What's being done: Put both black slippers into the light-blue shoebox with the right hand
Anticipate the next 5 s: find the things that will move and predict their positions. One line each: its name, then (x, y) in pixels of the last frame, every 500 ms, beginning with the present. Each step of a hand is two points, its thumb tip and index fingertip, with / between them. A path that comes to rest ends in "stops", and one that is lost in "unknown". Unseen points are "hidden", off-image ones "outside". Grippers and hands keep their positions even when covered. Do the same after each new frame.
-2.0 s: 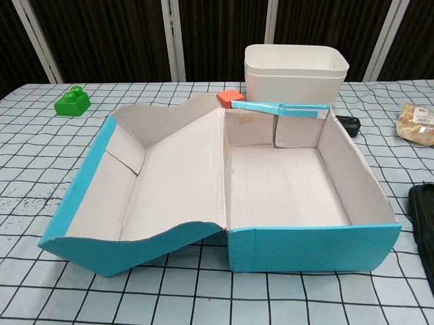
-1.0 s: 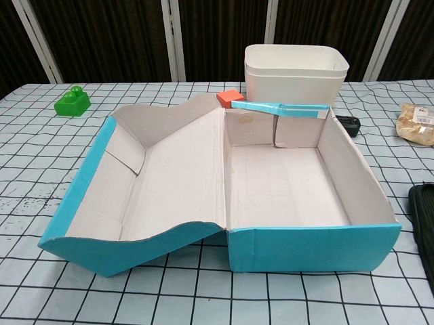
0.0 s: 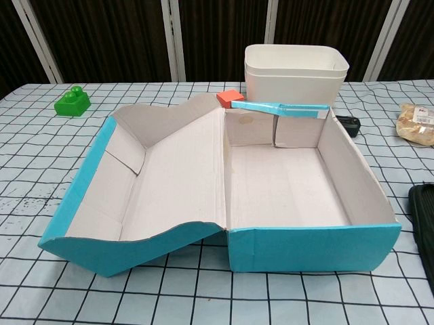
black slipper: (429, 234) (429, 234) (429, 234) (429, 234) (428, 234) (427, 235) (425, 230) (427, 207) (432, 133) (420, 87) (376, 94)
robot's right hand: outside outside outside outside outside outside outside outside outside outside (406, 50)

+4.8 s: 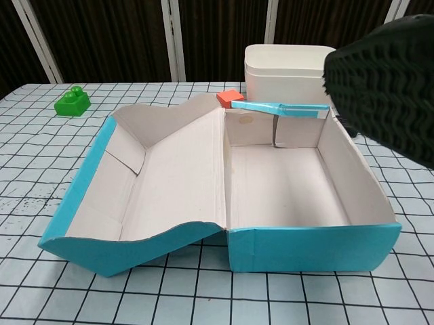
black slipper: (400, 91) (340, 98) (290, 106) (279, 123) (271, 142) (272, 155) (275, 166) (279, 175) (280, 180) (276, 180) (273, 178)
right robot hand: outside outside (309, 86)/(301, 82) (290, 105)/(285, 99) (280, 126)/(279, 113) (278, 147)/(282, 126) (281, 172)/(288, 142) (284, 195)/(293, 155) (283, 214)/(293, 164) (278, 217)/(288, 164) (279, 213)/(285, 158)

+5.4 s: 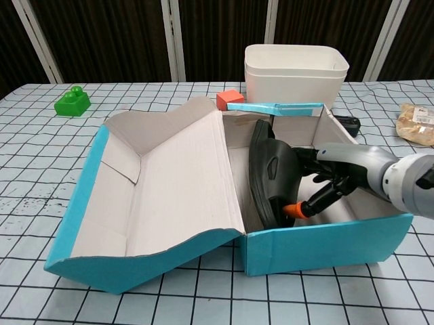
black slipper: (274, 177) (267, 182) stops
right robot hand: (283, 211)/(285, 153) (292, 219)/(285, 154) (312, 191)/(299, 124) outside outside outside outside outside outside outside outside

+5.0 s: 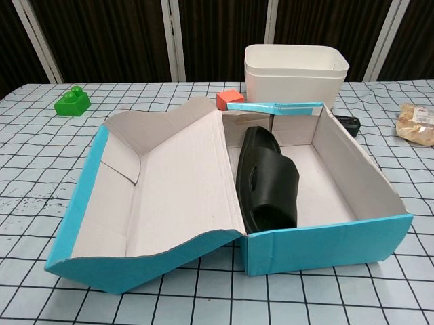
black slipper: hidden hidden hidden hidden hidden hidden hidden hidden (366, 100) (297, 133) (286, 148)
right robot hand: outside outside outside outside outside outside outside outside outside (335, 87)/(302, 51) (320, 109)/(294, 77)

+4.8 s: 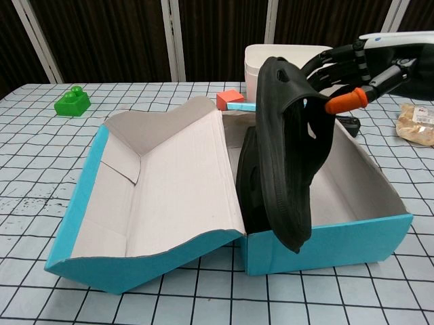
black slipper: (291, 149) (279, 146) (293, 138) (303, 137) (299, 144) (299, 152) (302, 160) (304, 165) (304, 170) (304, 176) (306, 177)
right robot hand: (325, 108)/(298, 75) (312, 110)/(289, 79) (323, 103)/(298, 73) (331, 103)/(304, 74) (325, 113)/(299, 84) (324, 124)/(299, 95) (326, 135)/(302, 105) (326, 148)/(303, 114) (325, 165)/(304, 125) (322, 174)/(304, 130) (320, 178)/(304, 131)

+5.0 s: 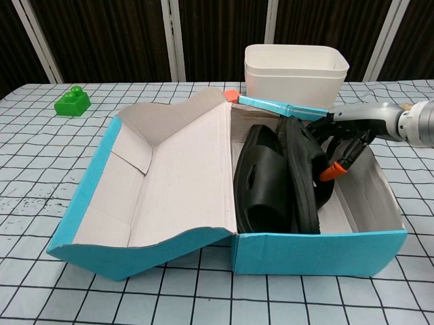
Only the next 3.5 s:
black slipper: (264, 183) (260, 188) (260, 187) (261, 189) (258, 192) stops
black slipper: (306, 177) (305, 181) (307, 180) (308, 183) (308, 184) stops
light-blue shoebox: (227, 186) (224, 191) (226, 190) (225, 191) (221, 193) stops
right robot hand: (320, 178)/(304, 131) (321, 174)/(303, 128) (327, 178)/(301, 127) (332, 173)/(298, 123) (332, 165)/(293, 119) (339, 156)/(294, 111) (354, 114)/(317, 74) outside

